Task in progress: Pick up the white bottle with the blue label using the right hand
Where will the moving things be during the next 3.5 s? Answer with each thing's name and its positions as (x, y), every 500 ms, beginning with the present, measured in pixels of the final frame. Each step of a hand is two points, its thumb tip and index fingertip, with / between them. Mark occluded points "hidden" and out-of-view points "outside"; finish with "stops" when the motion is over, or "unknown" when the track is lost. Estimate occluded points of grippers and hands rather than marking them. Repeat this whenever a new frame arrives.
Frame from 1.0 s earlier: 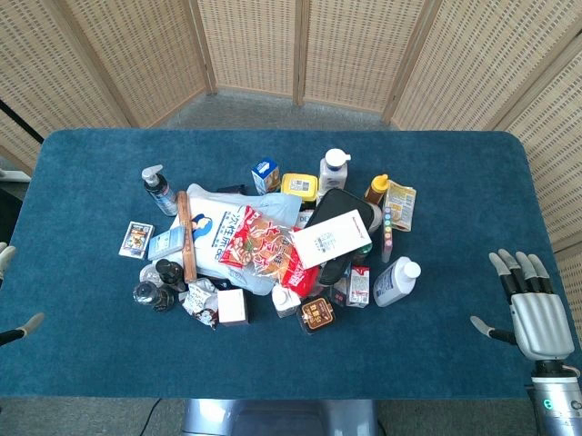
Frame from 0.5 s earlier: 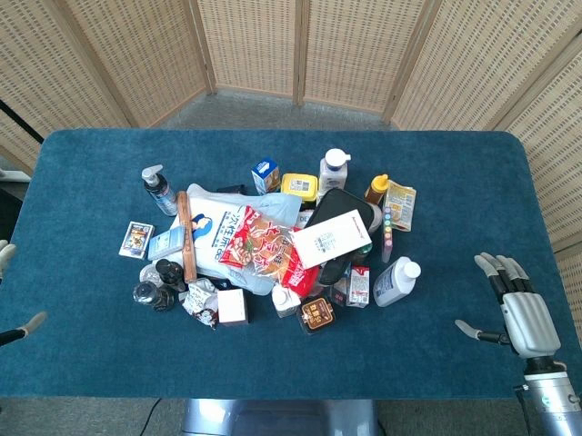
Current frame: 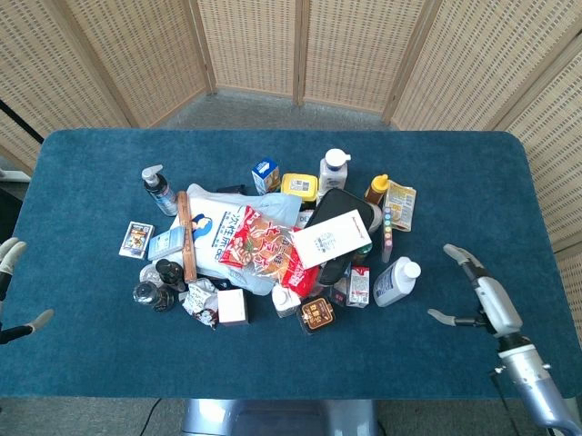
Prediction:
white bottle with blue label: (396, 282) (396, 282) (396, 282) (396, 282) (397, 285) (400, 285) (420, 275) (457, 246)
left robot hand: (52, 311)/(25, 243) (49, 311)/(22, 243) (45, 311)/(17, 243) (40, 309)/(8, 242) (38, 309)/(5, 241) (40, 309)/(8, 241) (44, 309)/(12, 241) (50, 309)/(18, 240)
right robot hand: (428, 311)/(445, 247) (409, 305)/(426, 243) (392, 302)/(411, 241) (378, 300)/(400, 238) (378, 296)/(389, 258) (382, 294)/(392, 264) (397, 283)/(411, 252) (423, 262)/(446, 217)

